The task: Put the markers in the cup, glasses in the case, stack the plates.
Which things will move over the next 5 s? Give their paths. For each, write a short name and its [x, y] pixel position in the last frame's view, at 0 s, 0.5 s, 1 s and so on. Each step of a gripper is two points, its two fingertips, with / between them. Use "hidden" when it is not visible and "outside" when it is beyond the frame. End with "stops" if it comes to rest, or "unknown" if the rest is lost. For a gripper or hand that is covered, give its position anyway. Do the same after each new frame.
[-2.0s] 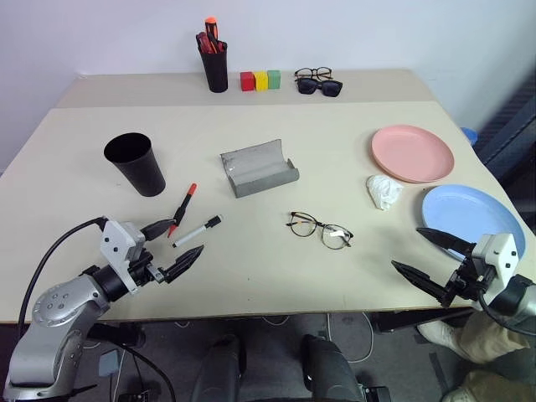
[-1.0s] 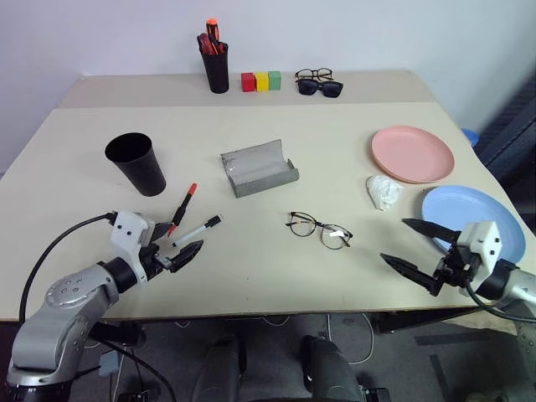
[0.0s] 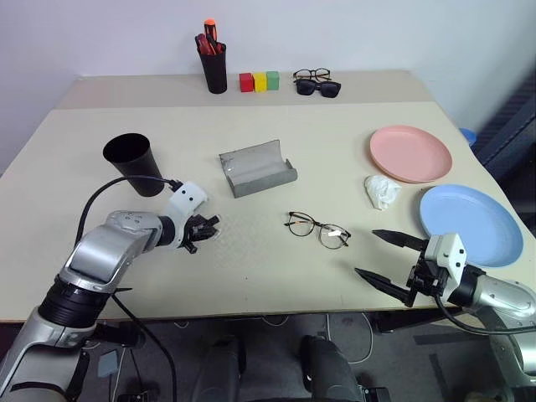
white marker with black cap: [197, 231] [214, 230] [112, 117] [109, 106] [138, 146] [140, 147] [140, 147] hidden hidden [138, 166] [138, 166]
left gripper: [199, 220]/[209, 228] [224, 218]/[231, 222] [106, 102]/[112, 102] [100, 92]/[108, 92] [135, 111]/[175, 111] [172, 174]/[212, 187] [156, 141]/[200, 150] [137, 130]/[177, 135] [152, 154]/[192, 163] [167, 179]/[206, 191] [172, 195]/[207, 207]
right gripper: [372, 231]/[354, 268] [366, 219]/[348, 257] [334, 203]/[322, 240] [333, 205]/[320, 243] [336, 204]/[322, 242] [339, 203]/[324, 240] [340, 205]/[325, 241] [340, 206]/[324, 242] [340, 208]/[324, 244] [340, 209]/[324, 246] [338, 209]/[323, 249]

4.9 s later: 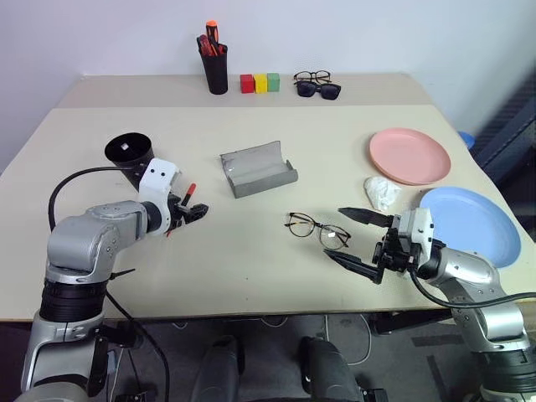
red and black marker: [183, 209] [183, 209] [189, 212] [129, 92] [107, 94] hidden [135, 157] stops
grey glasses case: [260, 169] [260, 169] [260, 169] [260, 169] [260, 169] [260, 169] [259, 173] [256, 185] [244, 204] [253, 210] [263, 214]
left gripper: [172, 194]/[209, 207] [173, 199]/[195, 205] [187, 197]/[198, 201] [123, 80]/[131, 80] [100, 82]/[108, 81] [139, 116]/[184, 118] [235, 148]/[268, 163] [245, 183]/[262, 193] [241, 220]/[247, 226] [248, 229]/[254, 235] [257, 236]/[262, 242]
right gripper: [338, 209]/[323, 250] [339, 208]/[323, 248] [342, 206]/[325, 245] [340, 200]/[323, 238] [341, 203]/[324, 241] [345, 204]/[327, 241] [354, 207]/[333, 242] [364, 209]/[340, 243] [369, 210]/[343, 243] [369, 212]/[343, 246] [370, 215]/[345, 249]

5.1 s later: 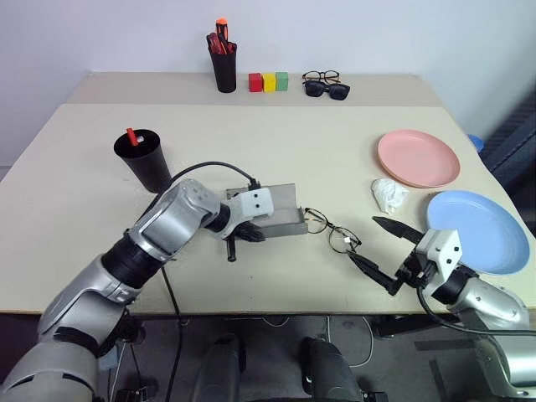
grey glasses case: [266, 212] [273, 214] [279, 215] [279, 215] [277, 215] [273, 214] stops
left gripper: [260, 234]/[265, 240] [265, 235]/[269, 240] [269, 235]/[273, 241] [268, 223]/[273, 238] [266, 209]/[273, 234] [259, 204]/[264, 239] [244, 219]/[244, 263] [243, 222]/[244, 266] stops
right gripper: [372, 217]/[347, 250] [394, 234]/[367, 268] [415, 251]/[387, 286] [397, 243]/[373, 277] [376, 232]/[358, 264] [354, 223]/[343, 252] [343, 219]/[335, 246] [338, 221]/[333, 249] [335, 223]/[332, 241] [332, 221]/[330, 236] [330, 224]/[327, 240]

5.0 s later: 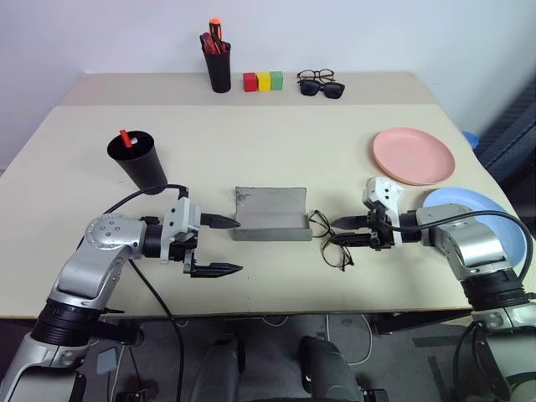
grey glasses case: [273, 214] [273, 214] [273, 214] [273, 214] [273, 214] [272, 214] [270, 214] [265, 215] [254, 218] stops
round thin-framed glasses: [329, 239] [329, 239] [329, 239] [328, 240] [327, 238] [326, 238] [326, 239] [324, 238] [320, 234] [338, 167] [265, 180]
left gripper: [241, 224]/[244, 267] [241, 224]/[244, 266] [241, 223]/[245, 266] [242, 222]/[245, 265] [241, 223]/[245, 265] [241, 225]/[246, 267] [241, 229]/[246, 271] [240, 232]/[246, 274] [240, 230]/[246, 273] [244, 224]/[251, 265] [210, 240]/[216, 285]
right gripper: [330, 224]/[327, 240] [331, 227]/[328, 243] [332, 231]/[329, 246] [332, 234]/[329, 249] [328, 232]/[326, 243] [327, 230]/[325, 239] [327, 233]/[324, 240] [325, 233]/[323, 239] [322, 231]/[321, 236] [342, 168]/[340, 172] [268, 183]/[267, 188]

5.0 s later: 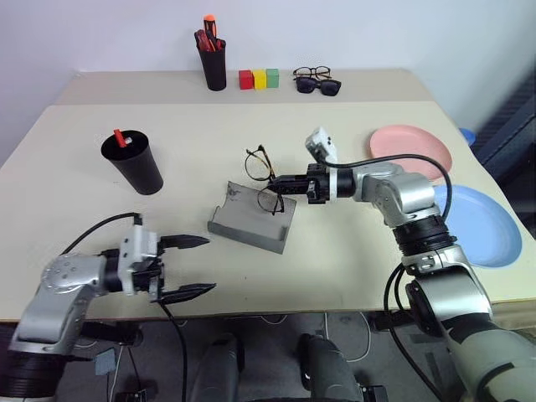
grey glasses case: [253, 218] [254, 221] [265, 226] [274, 228] [281, 228] [282, 228] [282, 228] [282, 228] [282, 228] [279, 237] [273, 253]
round thin-framed glasses: [265, 180] [266, 208] [273, 218] [279, 221] [286, 223] [287, 224] [287, 224] [287, 224] [287, 224] [282, 232] [275, 245]
left gripper: [210, 240]/[216, 285] [191, 236]/[196, 282] [187, 224]/[197, 266] [185, 212]/[199, 250] [212, 181]/[219, 195] [271, 163]/[274, 168] [289, 176]/[291, 180] [281, 199]/[280, 203] [288, 187]/[289, 192] [285, 199]/[286, 203] [273, 222]/[272, 226]
right gripper: [268, 183]/[267, 188] [270, 206]/[269, 211] [278, 214]/[277, 223] [292, 216]/[291, 244] [333, 212]/[323, 241] [367, 237]/[348, 269] [381, 234]/[357, 268] [373, 222]/[350, 257] [372, 221]/[349, 253] stops

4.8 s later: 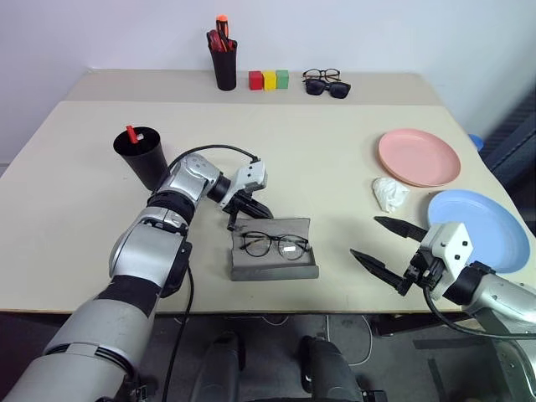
grey glasses case: [273, 250] [273, 257] [274, 265] stops
blue plate: [477, 230] [477, 230] [477, 230] [477, 230] [477, 230] [481, 213] [492, 170] [456, 145] [422, 147] [416, 152] [415, 152]
left gripper: [272, 215]/[271, 219] [275, 232]/[273, 236] [277, 249]/[276, 253] [300, 223]/[301, 232] [325, 197]/[330, 224] [330, 191]/[340, 227] [330, 188]/[343, 224] [323, 179]/[342, 212] [310, 175]/[334, 205] [304, 175]/[328, 203] [301, 173]/[325, 202]
right gripper: [374, 218]/[350, 249] [376, 222]/[353, 252] [379, 226]/[355, 255] [419, 225]/[387, 244] [448, 227]/[412, 239] [449, 214]/[427, 221] [451, 174]/[441, 179] [420, 152]/[414, 156] [405, 135]/[385, 145] [404, 152]/[376, 163] [394, 187]/[373, 191]

